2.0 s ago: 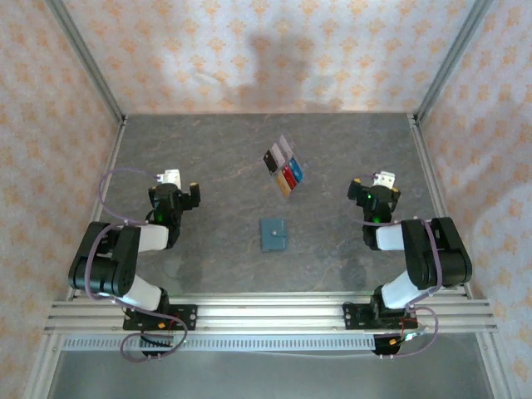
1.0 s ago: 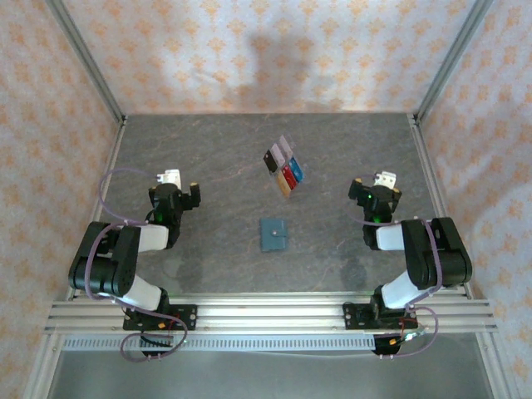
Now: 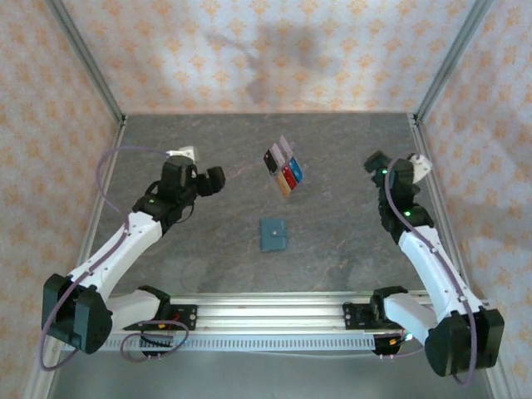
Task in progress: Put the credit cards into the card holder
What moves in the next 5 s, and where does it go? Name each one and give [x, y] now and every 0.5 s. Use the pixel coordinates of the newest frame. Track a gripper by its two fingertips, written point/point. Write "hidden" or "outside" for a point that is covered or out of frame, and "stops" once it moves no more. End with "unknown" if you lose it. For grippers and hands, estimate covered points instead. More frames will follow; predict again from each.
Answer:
teal card holder wallet: [274, 234] [274, 234] [274, 235] [274, 236] [274, 239] [274, 239] [276, 240] [278, 245] [278, 248] [282, 249] [275, 241]
robot's left gripper: [194, 176]/[218, 172] [250, 213]/[253, 212] [262, 219]/[263, 218] [261, 223]/[263, 222] [264, 224]/[264, 224] [263, 224]/[263, 224] [263, 225]/[263, 225] [261, 227]/[261, 227] [254, 225]/[259, 224] [262, 227]/[269, 227] [259, 234]/[267, 234]
robot's right gripper: [381, 157]/[404, 179] [306, 199]/[318, 201] [279, 222]/[286, 222] [270, 226]/[278, 225] [273, 232]/[282, 230] [273, 234]/[281, 233] [277, 235]/[278, 235] [275, 241]/[282, 240] [276, 241]/[281, 240] [295, 253]/[296, 253] [289, 239]/[293, 238]

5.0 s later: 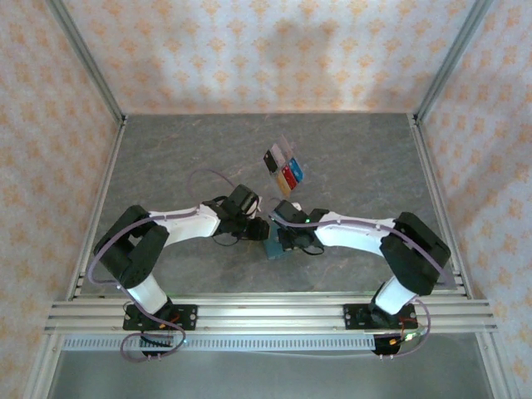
robot's right gripper: [290, 239]/[293, 239] [279, 235]/[288, 232] [271, 241]/[281, 236] [274, 242]/[283, 237] [279, 237]/[279, 237] [281, 232]/[281, 232] [299, 227]/[300, 227] [303, 215]/[313, 217] [278, 228]/[278, 228] [278, 232]/[284, 232] [279, 232]/[283, 232]

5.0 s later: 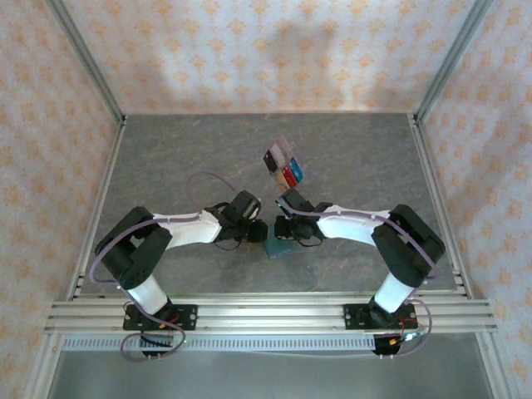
teal card holder wallet: [277, 240] [275, 241] [275, 241] [281, 241] [287, 240] [290, 237] [289, 238] [290, 239] [292, 238] stops
robot's left gripper: [259, 235]/[265, 235] [259, 235]/[265, 236] [260, 236]/[266, 236] [259, 234]/[271, 235] [251, 235]/[265, 236] [252, 239]/[264, 240] [253, 240]/[265, 241] [253, 240]/[265, 241] [270, 238]/[279, 239] stops
robot's right gripper: [279, 232]/[284, 232] [279, 235]/[282, 235] [277, 234]/[281, 234] [281, 233]/[281, 233] [290, 229]/[290, 229] [291, 225]/[291, 225] [290, 228]/[295, 228] [289, 228]/[298, 228] stops

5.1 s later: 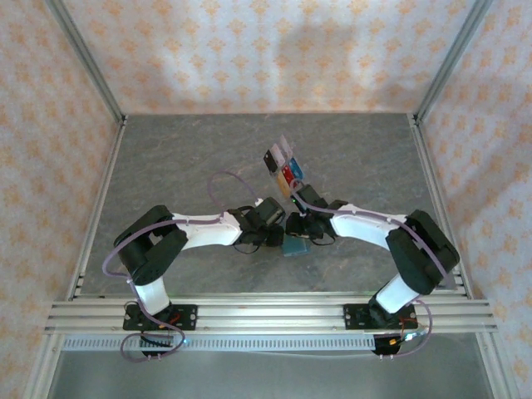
teal card holder wallet: [295, 238] [296, 238] [296, 238] [298, 238] [293, 239] [284, 244] stops
robot's left gripper: [273, 238]/[281, 239] [272, 238]/[281, 238] [271, 238]/[282, 238] [270, 237]/[286, 235] [263, 238]/[281, 235] [257, 249]/[276, 251] [254, 253]/[264, 254] [259, 251]/[265, 252] stops
robot's right gripper: [290, 230]/[299, 231] [284, 226]/[294, 228] [282, 225]/[293, 229] [283, 222]/[296, 227] [278, 222]/[291, 228] [268, 224]/[280, 230] [270, 223]/[281, 228] [280, 231]/[293, 235] [288, 240]/[303, 244] [285, 240]/[299, 244] [283, 238]/[297, 242]

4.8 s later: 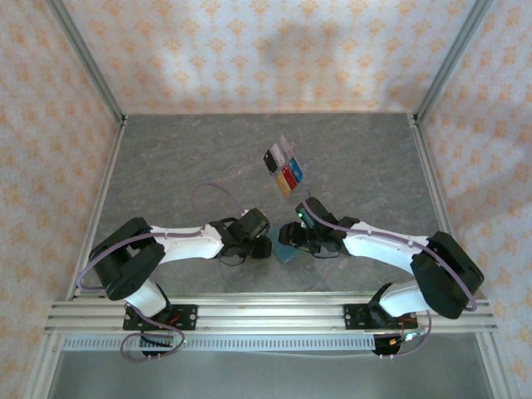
teal card holder wallet: [284, 244] [284, 244] [284, 244] [284, 244] [284, 244] [285, 245] [301, 244] [301, 241] [294, 243] [283, 246] [279, 248]
robot's left gripper: [262, 250]/[269, 250] [262, 250]/[269, 250] [262, 250]/[269, 250] [262, 251]/[269, 251] [263, 250]/[269, 251] [263, 250]/[270, 250] [261, 249]/[271, 249] [245, 244]/[256, 243] [237, 244]/[249, 243] [243, 245]/[250, 244] [244, 246]/[250, 245]
robot's right gripper: [282, 238]/[295, 243] [288, 241]/[302, 245] [283, 241]/[297, 245] [281, 242]/[294, 246] [272, 238]/[284, 242] [276, 236]/[280, 237] [302, 232]/[302, 232] [290, 233]/[290, 233] [268, 239]/[283, 238] [259, 236]/[275, 237] [259, 234]/[270, 237]

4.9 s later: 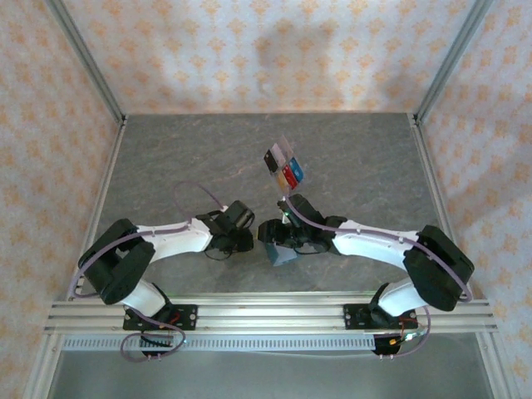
teal card holder wallet: [279, 248] [276, 249] [272, 251] [270, 252] [270, 251] [271, 248] [269, 242] [262, 241] [270, 238] stops
robot's left gripper: [244, 246]/[250, 245] [245, 246]/[250, 245] [245, 246]/[251, 245] [245, 246]/[251, 245] [245, 247]/[251, 245] [244, 246]/[253, 243] [239, 243]/[251, 238] [220, 241]/[236, 237] [216, 241]/[233, 239] [246, 242]/[250, 241] [252, 241]/[253, 241]
robot's right gripper: [259, 235]/[271, 237] [256, 237]/[261, 239] [254, 238]/[259, 241] [253, 238]/[258, 243] [254, 238]/[254, 238] [251, 235]/[251, 235] [251, 233]/[251, 233] [243, 234]/[243, 234] [250, 236]/[250, 236] stops

